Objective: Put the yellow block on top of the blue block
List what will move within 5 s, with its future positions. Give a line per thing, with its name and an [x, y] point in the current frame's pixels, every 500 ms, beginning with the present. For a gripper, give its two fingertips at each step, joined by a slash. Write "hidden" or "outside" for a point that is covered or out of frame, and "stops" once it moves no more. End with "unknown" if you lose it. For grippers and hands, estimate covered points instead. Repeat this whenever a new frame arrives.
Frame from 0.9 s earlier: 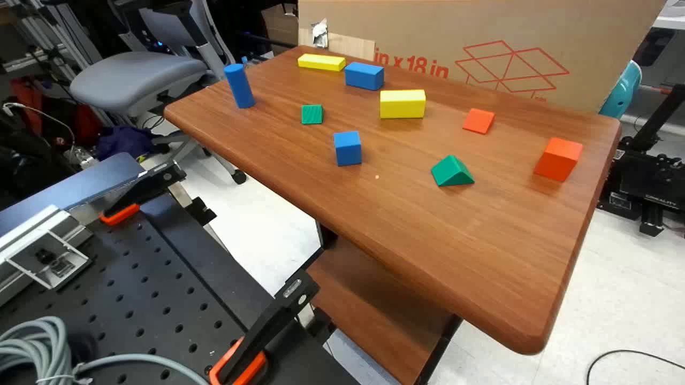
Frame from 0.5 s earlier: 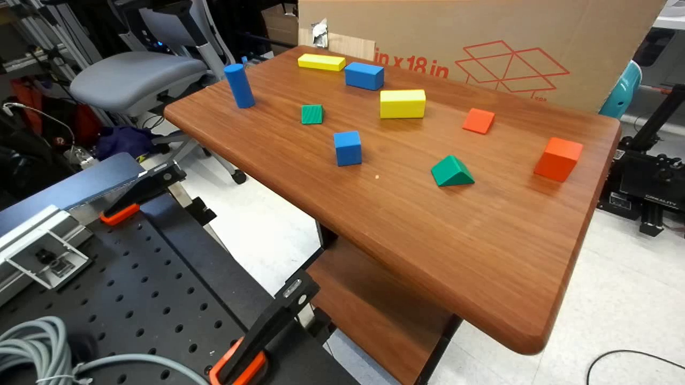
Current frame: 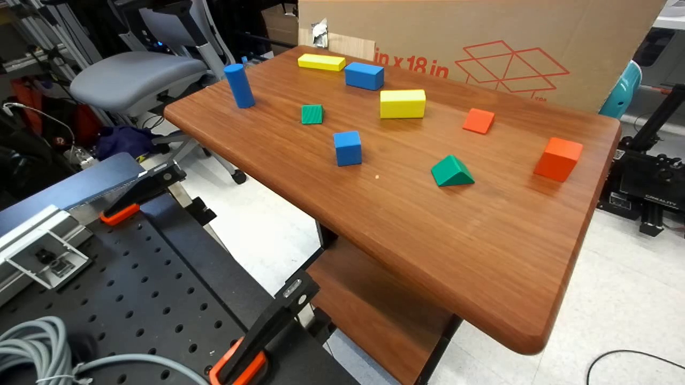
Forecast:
gripper: outside outside outside outside outside outside [294, 4]/outside [310, 28]/[323, 8] [321, 49]/[333, 29] [319, 67]/[330, 48] [324, 69]/[332, 55]

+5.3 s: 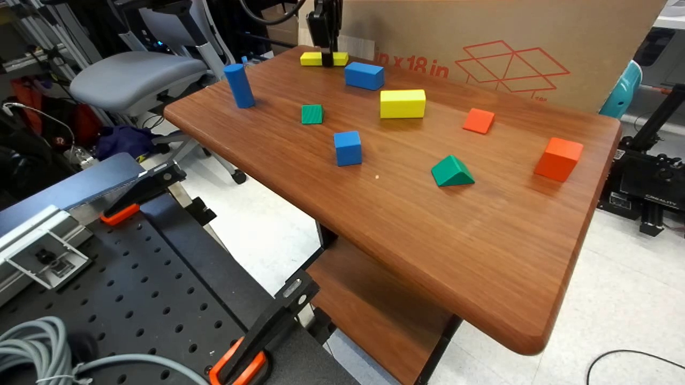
long flat yellow block: [324, 59] [326, 39] [338, 15] [360, 24] [364, 46] [361, 57] [359, 64] [364, 58] [371, 62] stops
gripper: [329, 63]/[333, 56] [330, 43]/[335, 36] [338, 15]/[344, 7] [365, 31]/[373, 23] [366, 57]/[375, 49] [363, 65]/[372, 57] [360, 73]/[369, 65] [368, 66]/[376, 58] [375, 69]/[382, 60] [371, 68]/[378, 59] [368, 75]/[380, 62]

